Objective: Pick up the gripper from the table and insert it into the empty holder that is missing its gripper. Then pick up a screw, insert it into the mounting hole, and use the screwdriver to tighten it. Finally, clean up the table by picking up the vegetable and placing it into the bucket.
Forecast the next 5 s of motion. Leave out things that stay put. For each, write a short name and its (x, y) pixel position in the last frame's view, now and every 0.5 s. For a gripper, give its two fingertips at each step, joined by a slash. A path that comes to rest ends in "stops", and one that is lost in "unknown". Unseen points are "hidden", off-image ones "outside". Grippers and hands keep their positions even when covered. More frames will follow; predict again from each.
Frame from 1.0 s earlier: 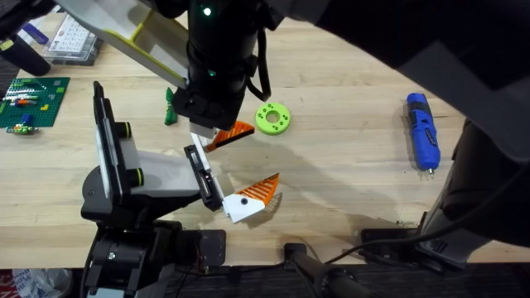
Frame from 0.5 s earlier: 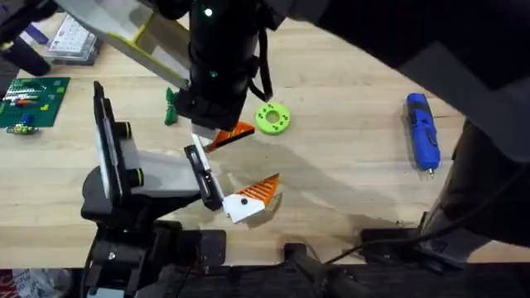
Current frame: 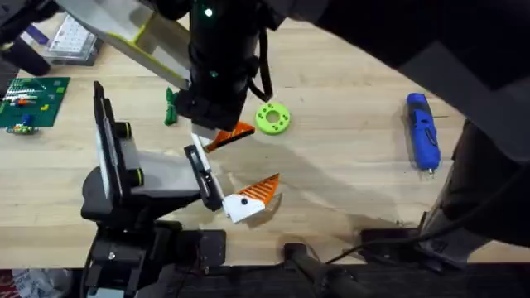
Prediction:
right gripper: (197, 141)/(210, 144) (196, 140)/(209, 144) (197, 139)/(210, 142) (198, 140)/(210, 143) (196, 142)/(208, 145) (196, 142)/(208, 146) (196, 143)/(209, 146) (197, 145)/(209, 148) (195, 152)/(209, 155) (191, 160)/(207, 164) (194, 150)/(209, 154)

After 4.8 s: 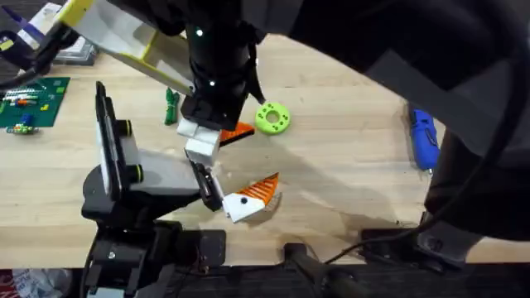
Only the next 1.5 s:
left gripper: (254, 130)/(278, 172) (254, 130)/(278, 173) (259, 139)/(273, 163) (263, 147)/(269, 155)
right gripper: (191, 160)/(207, 164) (198, 136)/(213, 140) stops

